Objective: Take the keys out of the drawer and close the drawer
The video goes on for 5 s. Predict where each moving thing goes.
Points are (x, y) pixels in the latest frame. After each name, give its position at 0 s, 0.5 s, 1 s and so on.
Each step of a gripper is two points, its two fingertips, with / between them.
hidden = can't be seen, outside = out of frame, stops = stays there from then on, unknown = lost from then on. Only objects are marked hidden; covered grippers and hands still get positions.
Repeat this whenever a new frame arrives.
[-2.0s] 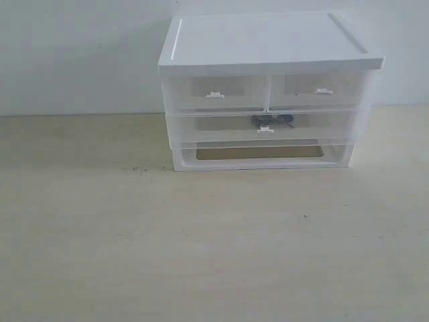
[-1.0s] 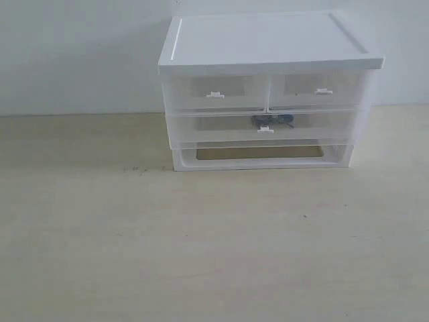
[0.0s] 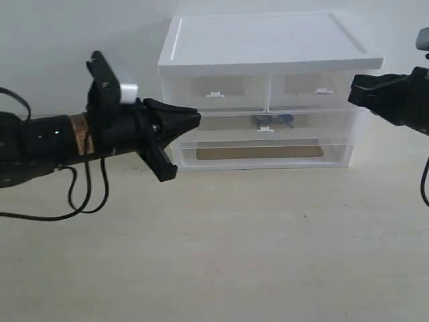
wide translucent plastic drawer: (265, 122) (265, 122) (265, 122) (265, 122) (265, 122) (268, 129) (270, 137) (272, 144) (273, 148) stops
bunch of keys with blue fob: (271, 121) (271, 121) (271, 121) (271, 121) (271, 121) (274, 127) (277, 136) (279, 143) (279, 146) stops
robot's left gripper: (192, 117)/(194, 119) (257, 123)/(259, 152) (270, 124)/(271, 150) (277, 124)/(274, 144) (275, 129)/(274, 132) (279, 135)/(279, 138) (287, 154)/(287, 157) (291, 168)/(290, 171) (291, 162)/(291, 168) (313, 104)/(339, 149) (284, 76)/(317, 96)
robot's right gripper: (355, 81)/(355, 81) (334, 89)/(334, 89) stops

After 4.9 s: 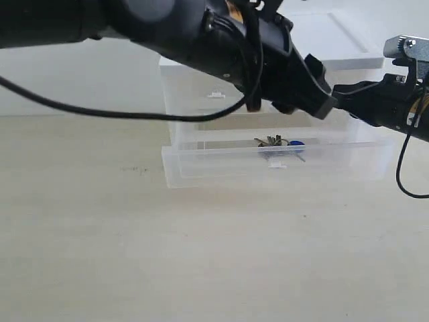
wide translucent plastic drawer: (273, 150) (273, 150) (273, 150) (273, 150) (273, 150) (273, 150) (274, 150) (274, 151) (275, 151) (273, 157) (278, 164)
bunch of keys with blue fob: (280, 148) (280, 148) (280, 148) (280, 148) (280, 148) (280, 148) (280, 148) (280, 148) (281, 149) (282, 155) (285, 162)
robot's left gripper: (295, 74)/(329, 98) (283, 109)/(312, 127) (264, 109)/(291, 122) (264, 125)/(290, 137) (269, 127)/(295, 139) (275, 129)/(298, 142) (269, 146)/(282, 169) (272, 151)/(280, 177) (272, 165)/(273, 170) (270, 176)/(271, 179) (277, 190)/(278, 193)

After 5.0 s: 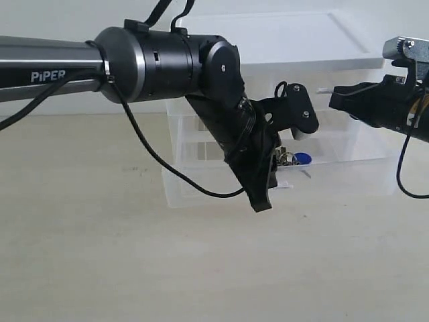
bunch of keys with blue fob: (285, 162) (286, 170) (286, 170) (286, 170) (286, 170) (286, 170) (286, 169) (286, 168) (282, 144) (307, 144) (311, 171)
robot's left gripper: (277, 190)/(278, 193) (276, 190)/(282, 225) (286, 124)/(312, 148) (285, 156)/(309, 178) (286, 144)/(307, 168) (281, 140)/(296, 167) (289, 153)/(298, 182) (286, 162)/(288, 167) (283, 141)/(285, 146) (306, 101)/(308, 106) (334, 205)/(335, 211)

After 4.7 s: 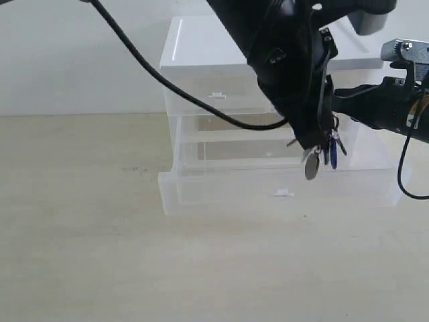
wide translucent plastic drawer: (279, 171) (279, 171) (279, 171) (277, 167) (274, 162) (271, 146) (268, 131) (266, 122) stops
bunch of keys with blue fob: (320, 149) (304, 185) (288, 221) (285, 232) (285, 236) (286, 238) (286, 238) (286, 238) (286, 238) (286, 238) (284, 233)
robot's left gripper: (328, 120)/(329, 125) (322, 233)/(323, 240) (286, 222)/(287, 226) (280, 215)/(283, 233) (270, 212)/(273, 223) (270, 165)/(271, 167) (248, 136)/(249, 138) (245, 134)/(246, 136) (262, 171)/(263, 174) (287, 274)/(288, 278) (284, 240)/(285, 243)

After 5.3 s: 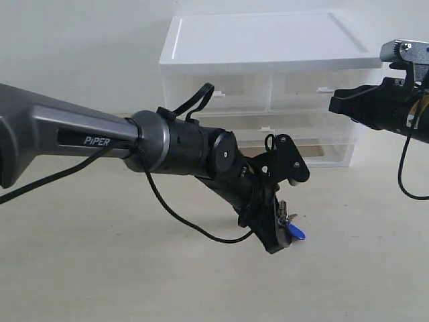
bunch of keys with blue fob: (281, 225) (277, 212) (272, 199) stops
robot's left gripper: (281, 219)/(282, 221) (294, 229)/(295, 231) (288, 200)/(290, 202) (272, 184)/(273, 187) (240, 139)/(242, 142) (164, 122)/(167, 124) outside/(2, 94) outside outside outside outside
robot's right gripper: (335, 95)/(335, 95) (335, 95)/(335, 95) (335, 95)/(335, 95) (336, 96)/(336, 96) (367, 50)/(367, 50) outside outside outside outside outside outside

